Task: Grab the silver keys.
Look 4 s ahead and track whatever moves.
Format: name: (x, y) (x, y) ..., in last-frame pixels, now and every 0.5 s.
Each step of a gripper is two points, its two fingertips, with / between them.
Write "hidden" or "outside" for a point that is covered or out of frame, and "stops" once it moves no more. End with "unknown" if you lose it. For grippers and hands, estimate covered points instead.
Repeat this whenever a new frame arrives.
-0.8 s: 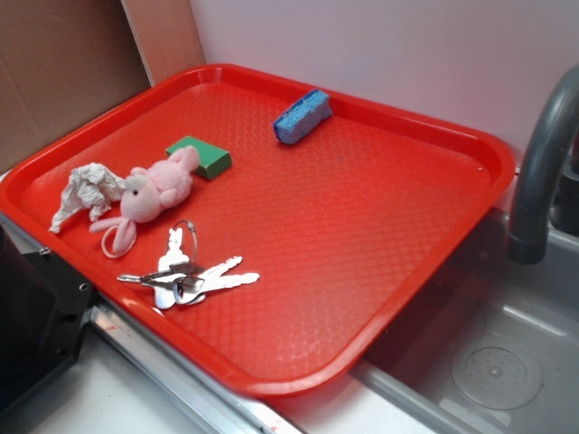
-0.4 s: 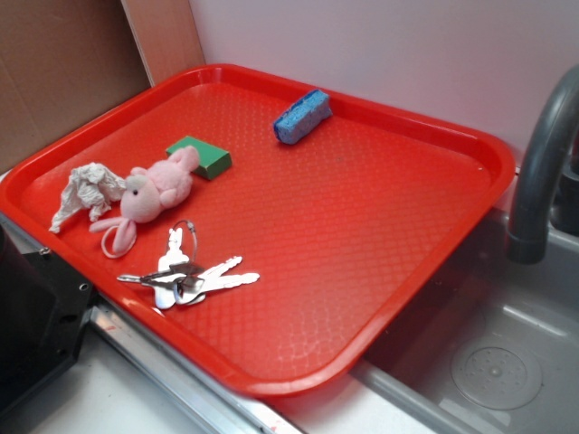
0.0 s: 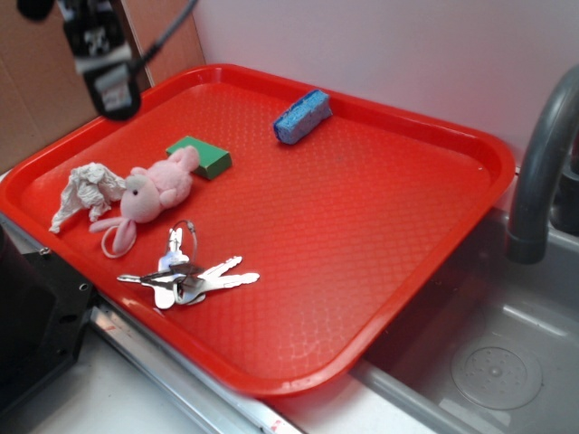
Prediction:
silver keys on ring: (185, 274) (191, 276) (195, 276) (197, 275) (197, 275) (197, 276) (196, 283) (173, 156) (149, 29)
robot's right gripper: (109, 63)/(127, 92) (168, 207)/(155, 250) (198, 229)/(182, 274) (192, 217)/(162, 263) (210, 174)/(176, 215) (231, 226)/(189, 268) (223, 252)/(203, 273) (200, 193)/(190, 204) outside

